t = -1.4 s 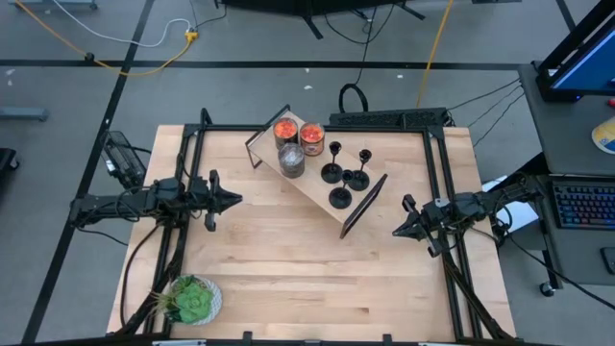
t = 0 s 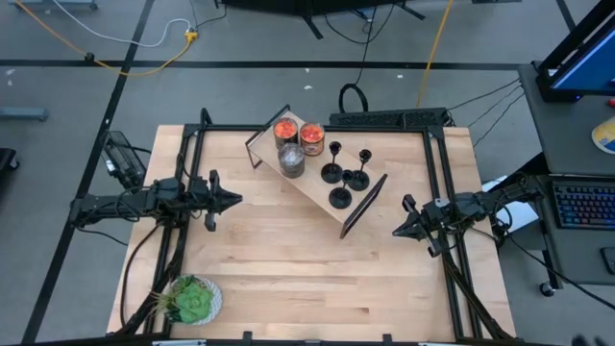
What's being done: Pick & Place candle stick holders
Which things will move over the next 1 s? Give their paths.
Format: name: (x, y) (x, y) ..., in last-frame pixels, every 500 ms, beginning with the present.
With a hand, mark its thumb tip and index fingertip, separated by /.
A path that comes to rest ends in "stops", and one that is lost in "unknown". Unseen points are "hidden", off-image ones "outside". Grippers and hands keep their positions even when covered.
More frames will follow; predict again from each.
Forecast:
gloved hand: (598, 342)/(580, 335) (598, 265)/(575, 259) (592, 246)/(570, 242)

